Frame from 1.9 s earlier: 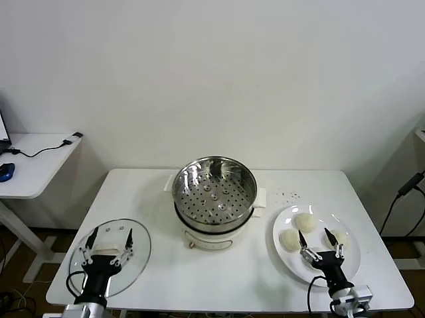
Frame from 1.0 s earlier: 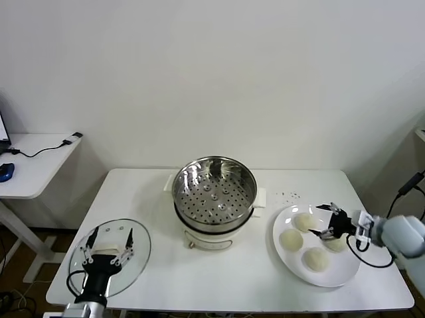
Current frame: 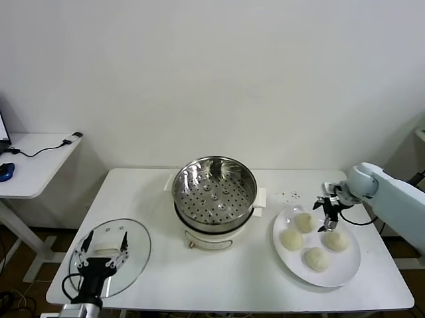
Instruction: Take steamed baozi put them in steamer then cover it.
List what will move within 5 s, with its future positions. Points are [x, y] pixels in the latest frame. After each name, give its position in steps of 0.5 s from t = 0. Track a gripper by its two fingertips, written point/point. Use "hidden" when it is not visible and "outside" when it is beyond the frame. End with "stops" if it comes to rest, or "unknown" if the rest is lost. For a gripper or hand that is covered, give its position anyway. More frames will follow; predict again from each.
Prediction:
white baozi: [305, 223] [303, 223] [301, 209] [292, 194] [255, 170] [225, 163] [217, 176] stops
robot's left gripper: [94, 231]/[126, 232] [91, 233]/[122, 233] [91, 233]/[122, 234] [93, 234]/[124, 235] [96, 235]/[127, 236] [95, 237]/[126, 239] [97, 240]/[128, 242] [99, 241]/[129, 242] [97, 241]/[128, 242] [96, 244]/[128, 245] [96, 246]/[128, 247]
robot's right gripper: [311, 211]/[315, 232] [302, 212]/[306, 232] [302, 211]/[306, 227] [285, 170]/[296, 185] [236, 151]/[255, 159] [212, 167]/[231, 168] [208, 179]/[227, 179] [205, 178]/[228, 178] [221, 155]/[243, 167] [274, 164]/[283, 188] [300, 212]/[305, 236]

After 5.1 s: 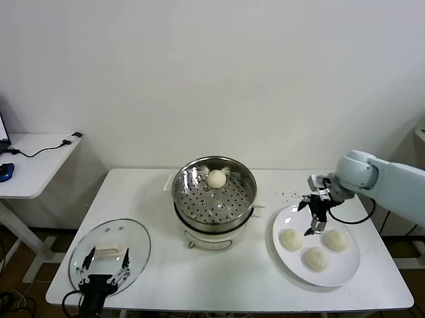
white baozi: [291, 240] [291, 240] [290, 239] [291, 232] [292, 190] [252, 161] [212, 176] [200, 194] stops
robot's right gripper: [302, 217]/[307, 241] [297, 227]/[301, 249] [291, 230]/[294, 250] [292, 223]/[295, 242] [289, 173]/[291, 191] [243, 152]/[244, 169] [210, 174]/[212, 192] [200, 189]/[202, 206] [200, 185]/[202, 206] [226, 170]/[230, 193] [277, 193]/[284, 217]

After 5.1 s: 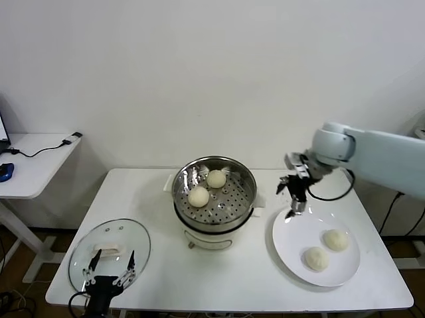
white baozi: [317, 259] [317, 259] [317, 259] [317, 258] [303, 221] [269, 182] [235, 186] [223, 209] [220, 213] stops
robot's right gripper: [285, 201]/[293, 225] [308, 234]/[316, 259] [316, 246]/[324, 271] [313, 248]/[320, 269] [299, 206]/[313, 223] [254, 166]/[274, 175] [217, 194]/[239, 195] [210, 215]/[233, 214] [207, 206]/[233, 205] [230, 172]/[255, 182] [284, 163]/[293, 187]

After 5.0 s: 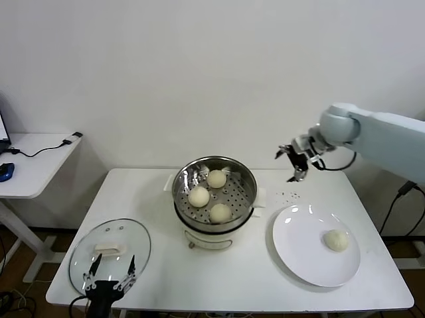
white baozi: [336, 240] [336, 240] [336, 240] [336, 240] [335, 238] [305, 195] [263, 168] [241, 175] [239, 184] [238, 192] [238, 194]
robot's left gripper: [103, 253]/[134, 254] [104, 255]/[135, 256] [102, 256]/[134, 257] [101, 257]/[133, 258] [102, 256]/[134, 257] [107, 254]/[138, 255] [117, 250]/[147, 253] [119, 248]/[149, 252] [122, 248]/[152, 252] [123, 244]/[153, 248] [118, 244]/[148, 247]
robot's right gripper: [284, 163]/[293, 187] [321, 206]/[326, 230] [335, 224]/[339, 247] [334, 230]/[339, 252] [332, 229]/[336, 248] [307, 181]/[309, 199] [259, 156]/[262, 174] [239, 173]/[243, 191] [237, 185]/[242, 203] [237, 181]/[241, 202] [236, 156]/[237, 178]

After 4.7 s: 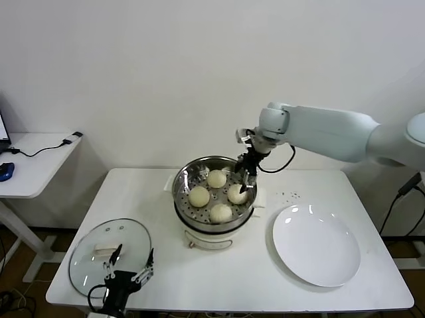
glass lid with white handle: [110, 258] [110, 258] [110, 258] [110, 258] [110, 258] [110, 258] [110, 258] [108, 255] [102, 250] [100, 239] [107, 209]
robot's left gripper: [123, 244]/[153, 248] [115, 243]/[146, 246] [113, 237]/[145, 242] [100, 230]/[130, 241] [99, 230]/[112, 248] [101, 238]/[110, 256] [99, 230]/[107, 246] [102, 225]/[110, 239] [104, 230]/[107, 235] [94, 217]/[95, 219] [90, 180]/[92, 182]
robot's right gripper: [238, 173]/[242, 194] [236, 146]/[233, 169] [258, 135]/[244, 154] [284, 149]/[264, 162] [311, 181]/[289, 190] [324, 195]/[302, 202] [329, 202]/[306, 208] [327, 205]/[304, 211] [326, 207]/[303, 214] [331, 207]/[308, 213] [330, 203]/[307, 210]

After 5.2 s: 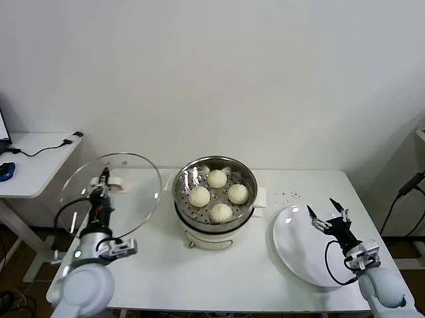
glass lid with white handle: [110, 197] [164, 189] [201, 187] [216, 186] [215, 189] stops
robot's left gripper: [103, 170]/[104, 171] [156, 159]/[157, 161] [198, 157]/[199, 159] [214, 158]/[214, 160] [214, 162]/[215, 164] [213, 164]/[214, 166] [215, 165]/[215, 170] [209, 161]/[212, 179] [176, 165]/[188, 183] [127, 184]/[155, 195] [102, 207]/[133, 209]
robot's right gripper: [329, 202]/[306, 208] [330, 200]/[307, 207] [334, 203]/[311, 209] [336, 205]/[313, 211] [336, 206]/[313, 212] [336, 207]/[313, 213] [337, 207]/[314, 213] [338, 207]/[316, 213] [338, 207]/[315, 212] [333, 206]/[309, 211] [330, 211]/[306, 215]

